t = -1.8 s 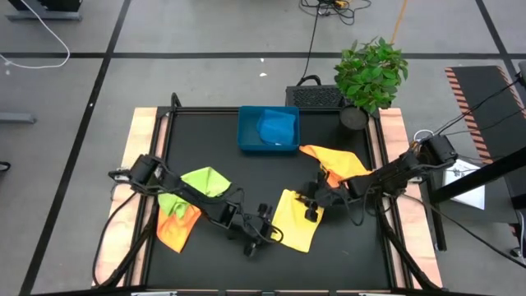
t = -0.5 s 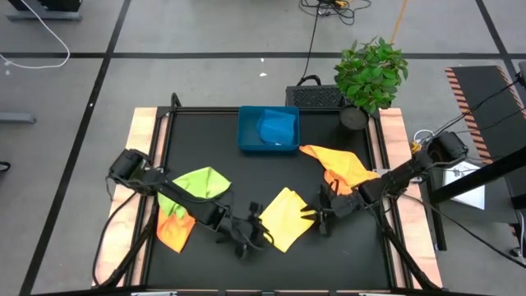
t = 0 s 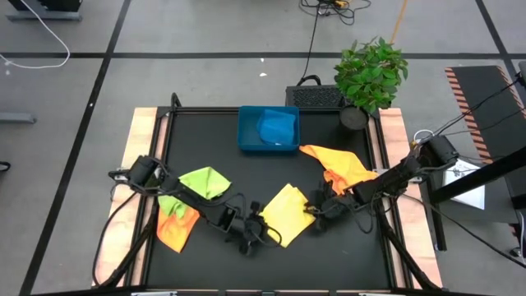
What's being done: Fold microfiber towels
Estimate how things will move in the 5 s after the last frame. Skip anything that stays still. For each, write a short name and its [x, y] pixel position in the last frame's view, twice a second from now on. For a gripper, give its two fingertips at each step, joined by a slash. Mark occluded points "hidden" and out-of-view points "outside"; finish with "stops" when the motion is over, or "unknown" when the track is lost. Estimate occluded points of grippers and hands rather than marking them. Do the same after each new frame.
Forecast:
left gripper: [264, 219]/[264, 222] [260, 213]/[260, 216] [262, 224]/[268, 236] [268, 230]/[275, 243] [272, 230]/[274, 243] [276, 230]/[273, 243] [279, 230]/[274, 241] [279, 231]/[276, 236] [280, 229]/[278, 232] [284, 224]/[282, 227] [279, 220]/[282, 226]
right gripper: [303, 211]/[304, 206] [303, 214]/[303, 209] [299, 218]/[299, 212] [297, 219]/[297, 212] [297, 219]/[296, 212] [297, 219]/[296, 212] [296, 221]/[297, 212] [293, 227]/[301, 210] [290, 228]/[301, 211] [285, 224]/[295, 213] [284, 223]/[293, 215]

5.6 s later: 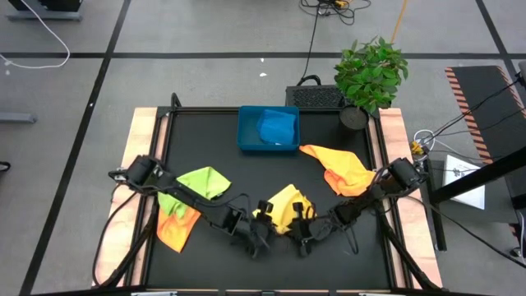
yellow towel: [285, 210] [285, 209] [284, 209] [283, 208] [281, 209] [279, 209] [277, 208] [276, 208] [276, 186] [274, 144] [273, 129]
left gripper: [268, 217]/[278, 226] [262, 216]/[277, 222] [256, 215]/[277, 219] [257, 217]/[276, 224] [254, 217]/[261, 219] [252, 215]/[256, 216] [250, 214]/[254, 215] [252, 210]/[255, 212] [257, 181]/[259, 183] [257, 136]/[258, 139] [258, 117]/[259, 120]
right gripper: [287, 226]/[293, 218] [286, 225]/[293, 218] [285, 224]/[292, 219] [285, 224]/[290, 219] [282, 220]/[287, 217] [288, 216]/[292, 214] [293, 214]/[297, 212] [295, 211]/[298, 209] [296, 184]/[298, 181] [296, 144]/[298, 141] [296, 127]/[297, 124]

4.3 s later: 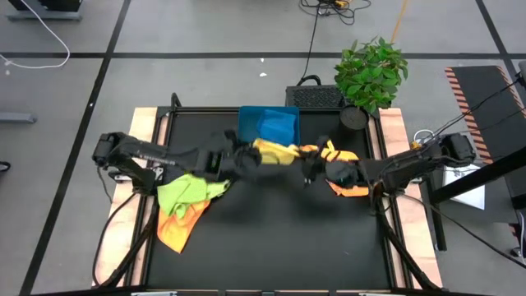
yellow towel: [275, 152] [274, 133] [270, 127] [269, 129] [270, 132] [272, 133] [272, 130] [270, 124] stops
left gripper: [256, 146]/[257, 149] [258, 122]/[260, 125] [254, 117]/[256, 120] [254, 119]/[255, 123] [255, 122]/[256, 126] [256, 124]/[257, 127] [256, 123]/[256, 126] [252, 119]/[253, 126] [255, 123]/[257, 130] [259, 127]/[260, 133] [257, 135]/[259, 141]
right gripper: [296, 152]/[298, 150] [297, 131]/[298, 128] [293, 127]/[294, 124] [292, 129]/[293, 126] [293, 131]/[294, 129] [294, 132]/[295, 129] [292, 126]/[293, 123] [292, 124]/[293, 118] [296, 133]/[298, 125] [301, 141]/[304, 133] [306, 147]/[309, 137]

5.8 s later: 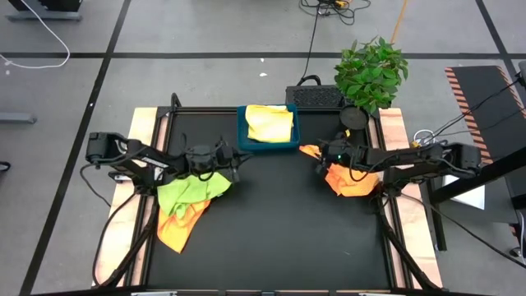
orange towel: [343, 169] [343, 169] [343, 169] [343, 169] [320, 172] [311, 174] [310, 174] [308, 174] [276, 180] [267, 180] [265, 180]
left gripper: [251, 152]/[252, 156] [249, 146]/[250, 149] [250, 143]/[251, 147] [252, 150]/[253, 153] [264, 160]/[264, 166] [275, 157]/[276, 169] [276, 160]/[279, 169] [275, 164]/[277, 168] [258, 158]/[259, 160] [255, 152]/[256, 154] [256, 148]/[257, 151]
right gripper: [315, 152]/[316, 140] [308, 151]/[311, 135] [302, 145]/[305, 129] [301, 143]/[303, 130] [296, 153]/[297, 149] [292, 160]/[293, 158] [292, 161]/[293, 159] [291, 161]/[292, 158] [293, 168]/[293, 166] [290, 193]/[291, 184] [287, 212]/[288, 199]

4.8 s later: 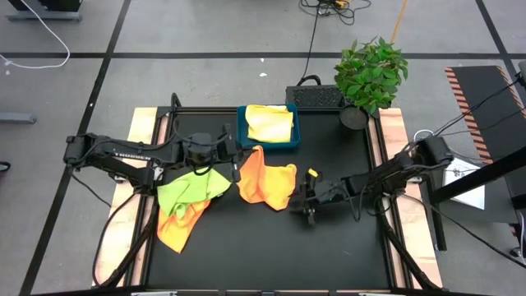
orange towel: [265, 180] [264, 181] [264, 181] [264, 182] [267, 190] [281, 216] [279, 218] [279, 201] [278, 197] [278, 202] [279, 206]
left gripper: [256, 148]/[256, 150] [257, 149]/[258, 151] [257, 149]/[258, 151] [255, 150]/[256, 153] [244, 159]/[245, 161] [236, 184]/[236, 187] [235, 181]/[235, 184] [235, 164]/[235, 166] [238, 169]/[238, 171] [235, 191]/[235, 193] [234, 204]/[234, 207]
right gripper: [288, 210]/[288, 197] [286, 215]/[287, 204] [280, 208]/[280, 200] [282, 203]/[282, 200] [296, 206]/[296, 203] [318, 211]/[317, 209] [321, 192]/[321, 189] [317, 171]/[317, 169] [315, 176]/[315, 173] [321, 198]/[321, 195] [325, 210]/[324, 207]

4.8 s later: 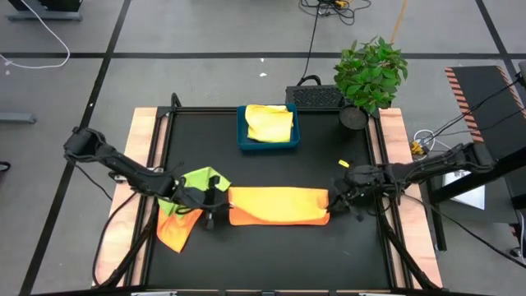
left gripper: [233, 204]/[233, 206] [235, 204]/[235, 207] [236, 203]/[236, 208] [238, 203]/[238, 208] [246, 201]/[246, 207] [252, 200]/[252, 206] [250, 198]/[250, 203] [242, 199]/[241, 203] [243, 213]/[242, 216] [248, 215]/[245, 221] [251, 207]/[245, 216]
right gripper: [325, 210]/[325, 208] [324, 208]/[323, 204] [323, 206]/[322, 200] [322, 202]/[321, 196] [323, 193]/[323, 186] [321, 195]/[321, 188] [319, 208]/[318, 203] [319, 206]/[319, 203] [320, 202]/[320, 200] [321, 202]/[321, 197] [321, 202]/[321, 192]

